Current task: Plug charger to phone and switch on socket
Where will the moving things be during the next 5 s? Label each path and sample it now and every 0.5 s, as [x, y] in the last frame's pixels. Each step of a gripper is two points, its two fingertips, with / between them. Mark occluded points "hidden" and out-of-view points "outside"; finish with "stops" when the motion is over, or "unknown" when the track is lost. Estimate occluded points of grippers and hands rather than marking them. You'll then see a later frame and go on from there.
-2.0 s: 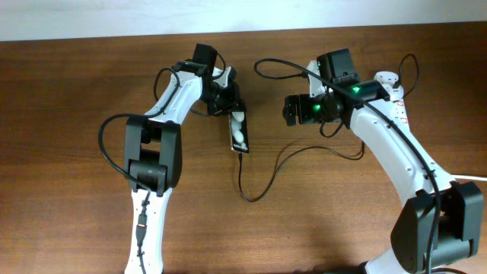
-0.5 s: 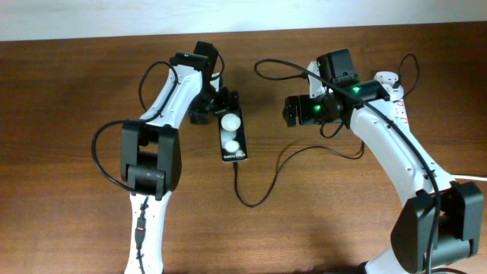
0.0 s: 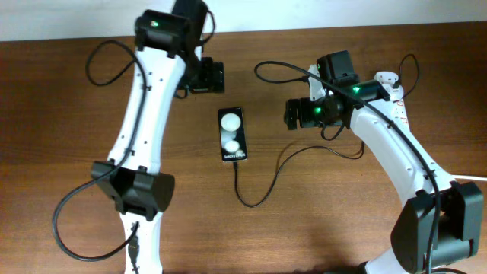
robot's right gripper: [286, 118]/[319, 116] [341, 95]/[377, 101] [394, 86]/[420, 98] [377, 86]/[402, 96] [375, 89]/[398, 100] [377, 86]/[400, 97] [379, 87]/[403, 98] [373, 90]/[398, 100] [372, 91]/[397, 100] [377, 99]/[403, 110] [405, 81]/[437, 96]

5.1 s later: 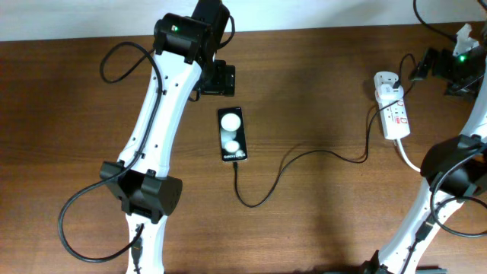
robot's left gripper: [184, 90]/[224, 91] [184, 90]/[224, 91] [184, 90]/[224, 91] [180, 76]/[220, 77] [121, 126]/[164, 115] [112, 176]/[150, 163] [124, 181]/[164, 178] [118, 179]/[159, 175] stops
robot's right gripper: [410, 77]/[443, 92] [440, 56]/[481, 74] [440, 56]/[481, 74] [440, 56]/[481, 74] [440, 56]/[481, 74] [440, 56]/[481, 74] [440, 56]/[481, 74] [440, 56]/[481, 74] [440, 56]/[481, 74] [375, 69]/[409, 80] [360, 85]/[402, 85]

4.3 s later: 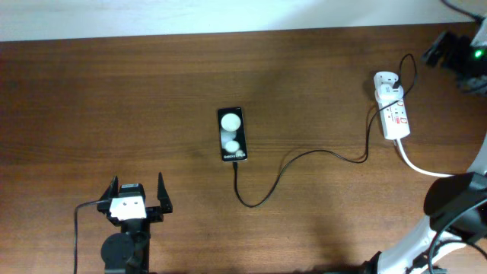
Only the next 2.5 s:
robot's right gripper: [422, 57]/[456, 76] [349, 74]/[387, 75] [353, 130]/[394, 127] [350, 163]/[389, 163] [346, 165]/[388, 160] [346, 165]/[388, 160]

